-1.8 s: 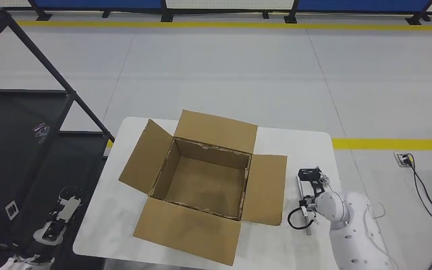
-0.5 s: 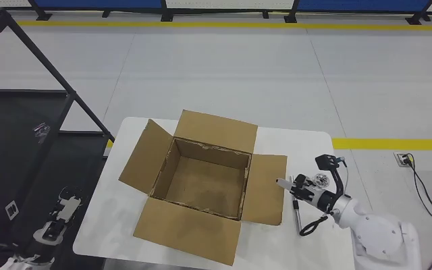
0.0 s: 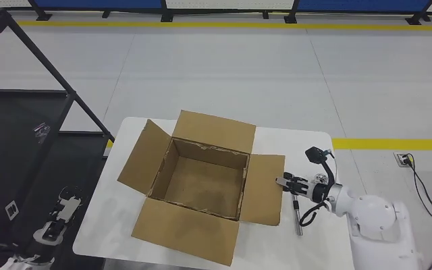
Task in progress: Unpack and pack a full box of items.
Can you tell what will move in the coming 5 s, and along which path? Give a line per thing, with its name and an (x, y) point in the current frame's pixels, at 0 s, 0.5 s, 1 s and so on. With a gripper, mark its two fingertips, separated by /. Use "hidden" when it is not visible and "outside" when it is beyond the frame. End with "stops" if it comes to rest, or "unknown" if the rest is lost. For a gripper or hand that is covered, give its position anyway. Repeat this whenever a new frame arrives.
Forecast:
metal rod with black band: (296, 206) (296, 206) (296, 206) (296, 206) (296, 206) (296, 206) (296, 206) (296, 206) (297, 205) (270, 195) (237, 183)
robot's right gripper: (276, 179)/(278, 179) (275, 171)/(275, 171) (277, 165)/(289, 165) (293, 211)/(325, 200) (294, 211)/(332, 205) (284, 204)/(319, 203) (292, 205)/(303, 205) (290, 205)/(301, 204) (294, 205)/(296, 205) (314, 181)/(315, 181) (272, 160)/(273, 160)

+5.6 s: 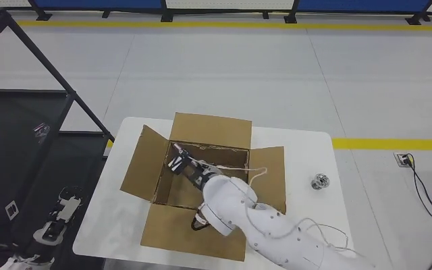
metal rod with black band: (196, 169) (202, 185) (204, 191) stops
round metal flange: (320, 182) (320, 182) (320, 182) (320, 182) (320, 182) (320, 182) (320, 182) (320, 182) (307, 171) hidden hidden
robot's right gripper: (199, 169)/(200, 168) (202, 180)/(202, 179) (203, 189)/(205, 187) (188, 194)/(200, 181) (176, 203)/(193, 183) (270, 174)/(318, 164) (306, 172)/(344, 181) (307, 177)/(338, 185) (310, 164)/(325, 167) (232, 178)/(249, 169) (203, 182)/(215, 173)

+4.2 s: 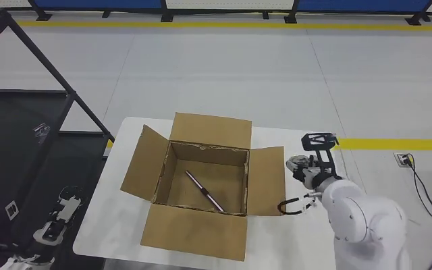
round metal flange: (299, 163) hidden hidden hidden hidden (214, 179) stops
robot's left gripper: (77, 188)/(75, 200) (77, 188)/(75, 200) (77, 188)/(75, 200) (77, 188)/(75, 200) (75, 186)/(77, 196) (115, 178)/(131, 190) (153, 182)/(172, 203) (172, 185)/(192, 202) (169, 180)/(189, 189) (164, 179)/(183, 184) (141, 172)/(155, 178)
robot's right gripper: (289, 162)/(306, 162) (207, 185)/(221, 174) (204, 182)/(217, 175) (202, 184)/(223, 174) (188, 183)/(223, 167) (196, 204)/(234, 179) (259, 158)/(280, 162) (281, 162)/(287, 174) (248, 176)/(249, 176) (212, 176)/(229, 176) (211, 172)/(228, 172)

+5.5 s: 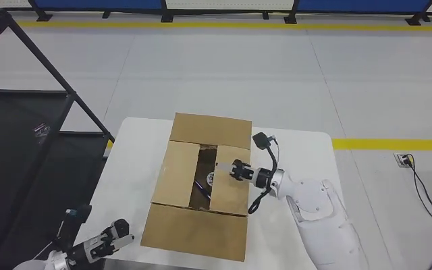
robot's left gripper: (126, 223)/(132, 238) (151, 228)/(150, 242) (142, 208)/(136, 224) (145, 195)/(143, 210) (152, 183)/(165, 196) (161, 180)/(181, 192) (136, 170)/(151, 178) (90, 175)/(95, 174) (128, 198)/(133, 183) (147, 195)/(146, 174) (154, 190)/(146, 165)
robot's right gripper: (217, 164)/(233, 166) (252, 114)/(260, 132) (246, 111)/(248, 132) (249, 116)/(244, 133) (236, 134)/(237, 146) (220, 147)/(230, 165) (217, 161)/(226, 174) stops

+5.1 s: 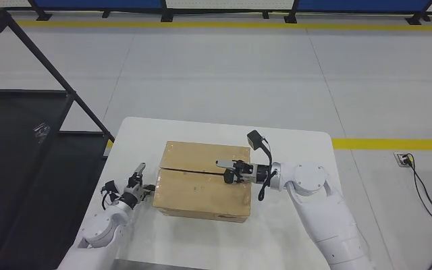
clear tape strip: hidden hidden hidden (130, 167) (122, 162) (119, 154) (136, 152) (157, 155) (169, 158) (181, 160) (189, 162)
robot's left gripper: (152, 188)/(143, 163) (127, 169)/(116, 150) (111, 166)/(97, 149) (101, 162)/(84, 144) (91, 152)/(69, 136) (94, 137)/(70, 125) (122, 133)/(108, 123) (158, 137)/(161, 132) (181, 142)/(193, 140) (202, 145)/(219, 147) (214, 148)/(236, 150)
robot's right gripper: (217, 162)/(226, 174) (217, 162)/(226, 174) (216, 162)/(225, 175) (217, 159)/(226, 174) (218, 159)/(226, 174) (232, 158)/(234, 171) (247, 162)/(245, 174) (255, 163)/(251, 176) (261, 165)/(255, 178) (272, 170)/(263, 182) (278, 173)/(268, 185)

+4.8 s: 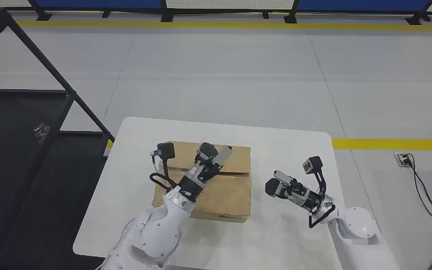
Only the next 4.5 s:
clear tape strip: (186, 161) (193, 164) (200, 167) (204, 170) (207, 172) (207, 174) (208, 175) (206, 175) stops
robot's left gripper: (210, 146)/(230, 148) (224, 153)/(247, 156) (233, 155)/(258, 160) (241, 157)/(269, 163) (249, 157)/(278, 165) (253, 155)/(283, 163) (181, 127)/(193, 139) (83, 154)/(76, 151) (99, 162)/(96, 157) (102, 164)/(100, 159)
robot's right gripper: (277, 172)/(267, 184) (284, 176)/(272, 188) (291, 182)/(277, 193) (294, 185)/(280, 195) (298, 188)/(282, 198) (301, 191)/(285, 201) (298, 175)/(281, 184) (259, 167)/(254, 177) (222, 161)/(228, 174) (216, 158)/(228, 175)

